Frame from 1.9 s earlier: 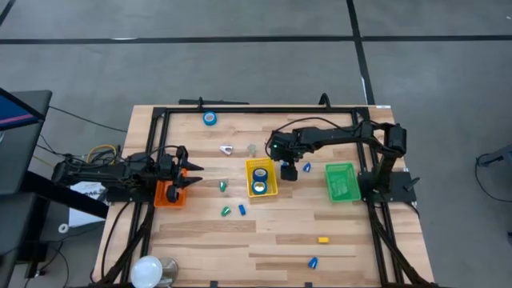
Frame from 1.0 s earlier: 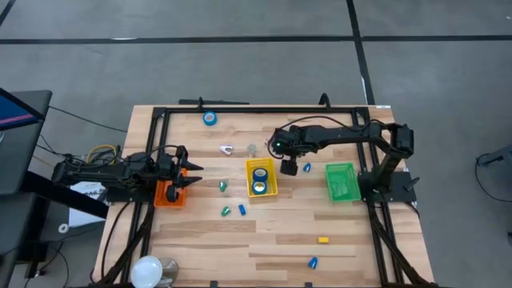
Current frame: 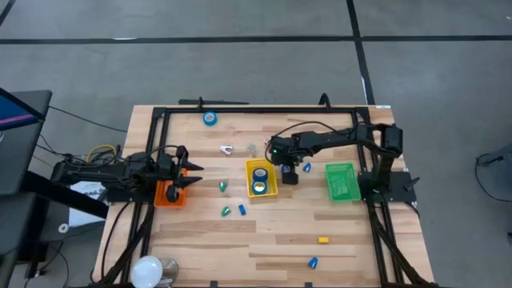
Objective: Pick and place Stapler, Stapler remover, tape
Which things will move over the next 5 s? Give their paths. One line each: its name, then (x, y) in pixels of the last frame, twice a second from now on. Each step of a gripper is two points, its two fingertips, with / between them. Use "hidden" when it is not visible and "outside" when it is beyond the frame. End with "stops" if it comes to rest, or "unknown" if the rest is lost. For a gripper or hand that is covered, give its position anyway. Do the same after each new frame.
blue stapler remover: (285, 167) (285, 167) (285, 167) (285, 167) (286, 166) hidden (288, 162) (294, 164) (305, 169) (321, 171) (338, 174)
robot's right gripper: (284, 176)/(285, 159) (283, 176)/(284, 160) (283, 173)/(284, 161) (283, 173)/(284, 162) (283, 171)/(284, 164) (284, 170)/(284, 164) (285, 165)/(285, 157) (289, 165)/(289, 157) (305, 172)/(304, 164) (328, 176)/(327, 168) (338, 177)/(338, 169)

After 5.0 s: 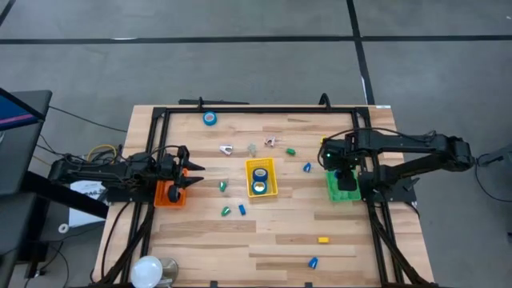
robot's right gripper: (338, 177)/(338, 169) (338, 179)/(337, 167) (326, 174)/(325, 161) (322, 171)/(316, 159) (318, 170)/(310, 159) (314, 168)/(305, 159) (312, 171)/(303, 162) (309, 170)/(303, 164) (309, 172)/(300, 164) (307, 170)/(298, 161) (312, 172)/(303, 163)

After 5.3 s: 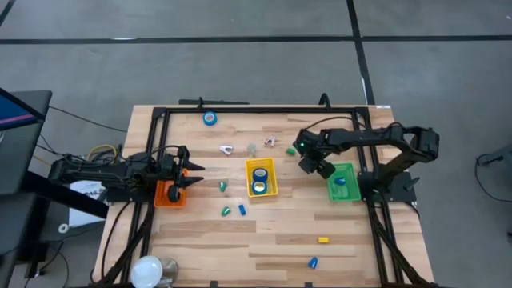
blue stapler remover: hidden hidden (301, 166) (299, 166) (299, 166) (299, 166) (299, 166) (298, 164) (306, 164) (322, 167) (333, 168)
robot's right gripper: (310, 168)/(301, 159) (312, 168)/(304, 160) (305, 164)/(300, 155) (302, 168)/(300, 157) (300, 171)/(301, 159) (300, 174)/(301, 163) (300, 173)/(300, 164) (300, 169)/(300, 167) (303, 167)/(303, 164) (323, 171)/(323, 168) (342, 176)/(341, 173)

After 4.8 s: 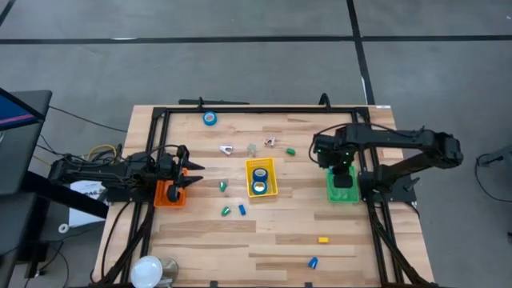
robot's right gripper: (337, 174)/(337, 171) (343, 177)/(343, 173) (342, 179)/(341, 171) (327, 173)/(327, 163) (302, 158)/(305, 148) (291, 155)/(294, 143) (290, 156)/(293, 142) (290, 157)/(293, 145) (292, 154)/(293, 149) (293, 155)/(294, 152) (294, 150)/(295, 147)

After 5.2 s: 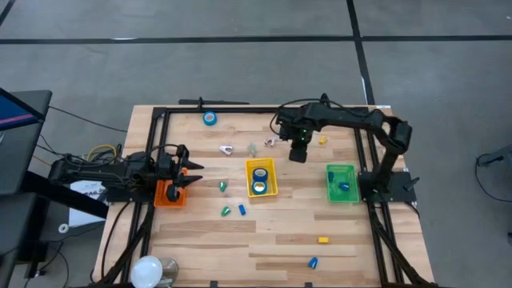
robot's right gripper: (297, 149)/(298, 146) (311, 152)/(311, 149) (331, 166)/(331, 163) (345, 186)/(344, 183) (345, 196)/(344, 193) (342, 195)/(341, 191) (341, 191)/(341, 186) (340, 191)/(340, 180) (323, 160)/(327, 150) (322, 144)/(328, 135) (319, 139)/(326, 129)

